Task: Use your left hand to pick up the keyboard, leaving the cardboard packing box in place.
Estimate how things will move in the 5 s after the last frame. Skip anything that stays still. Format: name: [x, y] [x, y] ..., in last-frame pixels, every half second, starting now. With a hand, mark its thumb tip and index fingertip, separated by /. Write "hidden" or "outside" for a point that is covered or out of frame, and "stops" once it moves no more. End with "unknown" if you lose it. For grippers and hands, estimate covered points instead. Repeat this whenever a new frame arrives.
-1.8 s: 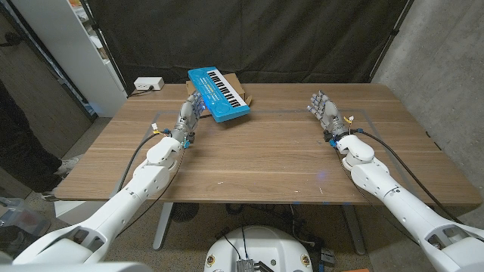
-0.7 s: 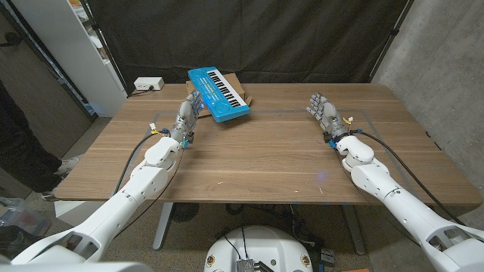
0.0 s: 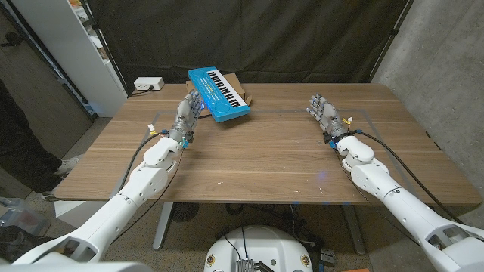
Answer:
left hand: [188, 95]/[194, 91] [187, 94]/[193, 94] [186, 93]/[192, 97] [185, 93]/[191, 102] [183, 95]/[190, 105] [183, 96]/[192, 107] [186, 98]/[195, 109] [188, 100]/[199, 112] [190, 102]/[203, 114] [191, 104]/[208, 115] [194, 102]/[212, 114]
right hand: [318, 94]/[312, 96] [316, 94]/[310, 97] [315, 93]/[309, 97] [312, 92]/[306, 96] [307, 90]/[301, 94] [305, 86]/[299, 90] [305, 83]/[298, 87] [304, 81]/[298, 85] [303, 80]/[296, 84] stops

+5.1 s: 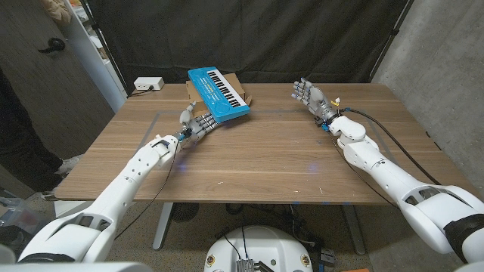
blue toy keyboard: [219, 93] [219, 93] [219, 93] [219, 92] [219, 93] [219, 93] [219, 94] [218, 94] [215, 92] [213, 88] [213, 83]
left hand: [195, 102]/[213, 113] [201, 99]/[216, 113] [206, 97]/[218, 112] [210, 94]/[220, 111] [215, 97]/[221, 111] [215, 101]/[221, 111] [213, 101]/[220, 111] [210, 102]/[218, 109] [209, 100]/[217, 106] [209, 97]/[216, 102] [208, 94]/[215, 98]
right hand: [302, 78]/[294, 82] [303, 78]/[296, 82] [305, 79]/[298, 83] [308, 81]/[300, 84] [309, 81]/[301, 85] stops

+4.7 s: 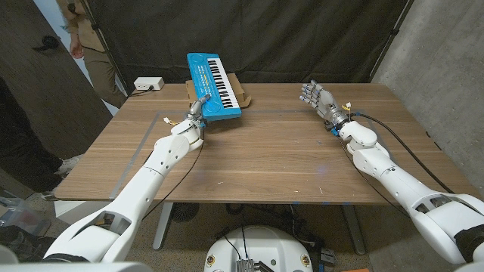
blue toy keyboard: [213, 86] [213, 82] [213, 77] [213, 72] [213, 64] [213, 58] [210, 52] [209, 47] [207, 43] [206, 39] [205, 37]
left hand: [209, 96]/[216, 100] [208, 92]/[215, 97] [207, 89]/[214, 93] [207, 84]/[214, 88] [206, 77]/[213, 81] [206, 73]/[212, 77] [204, 70]/[210, 73] [202, 65]/[209, 69] [200, 61]/[207, 65] [199, 57]/[206, 60] [198, 54]/[205, 59]

